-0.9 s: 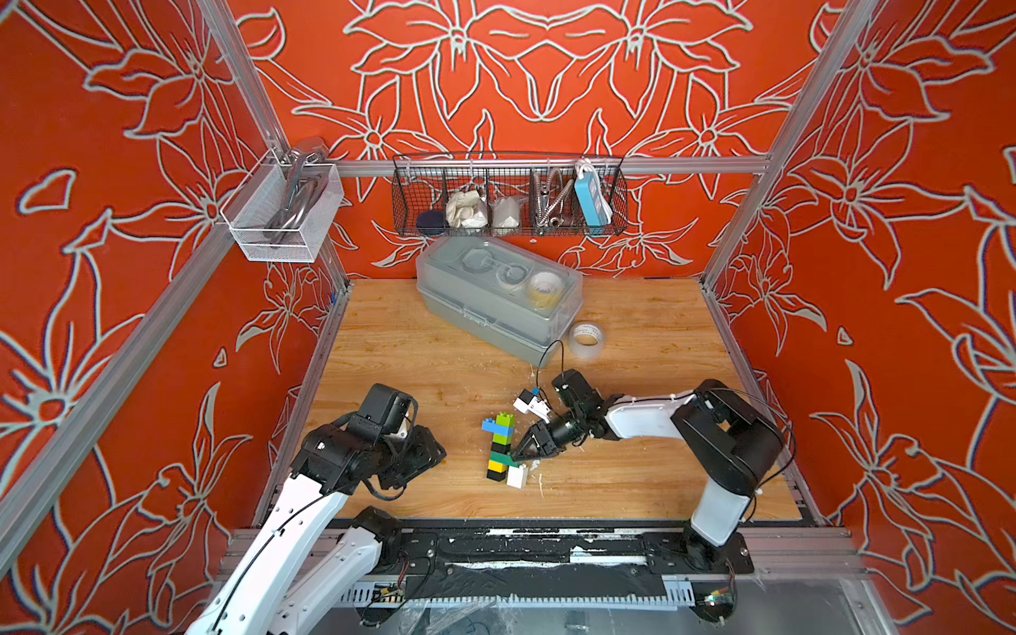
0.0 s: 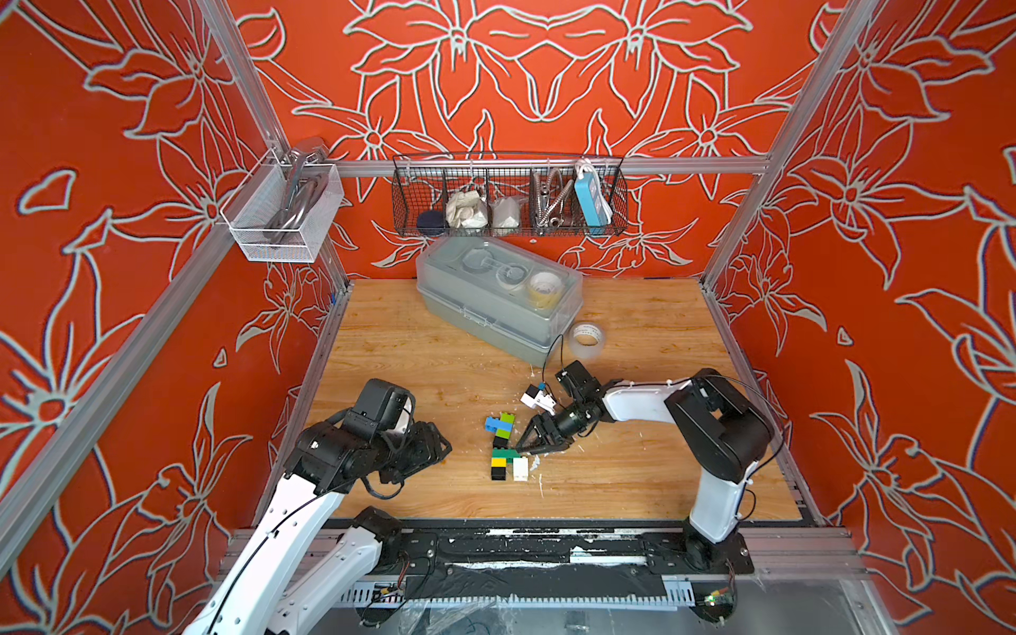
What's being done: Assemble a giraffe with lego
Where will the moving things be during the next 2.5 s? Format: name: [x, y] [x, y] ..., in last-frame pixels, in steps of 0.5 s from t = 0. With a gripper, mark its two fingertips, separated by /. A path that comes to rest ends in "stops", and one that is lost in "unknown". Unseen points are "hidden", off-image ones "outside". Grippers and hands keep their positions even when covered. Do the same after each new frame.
robot's left gripper: [426, 461]/[451, 447] [422, 451]/[450, 437] [419, 462]/[458, 442] [388, 404]/[431, 394] [369, 401]/[410, 391] [392, 381]/[430, 377]
robot's right gripper: [518, 449]/[531, 452] [551, 443]/[574, 434] [591, 413]/[624, 406] [652, 391]/[694, 391] [641, 377]/[679, 374] [643, 370]/[682, 368]

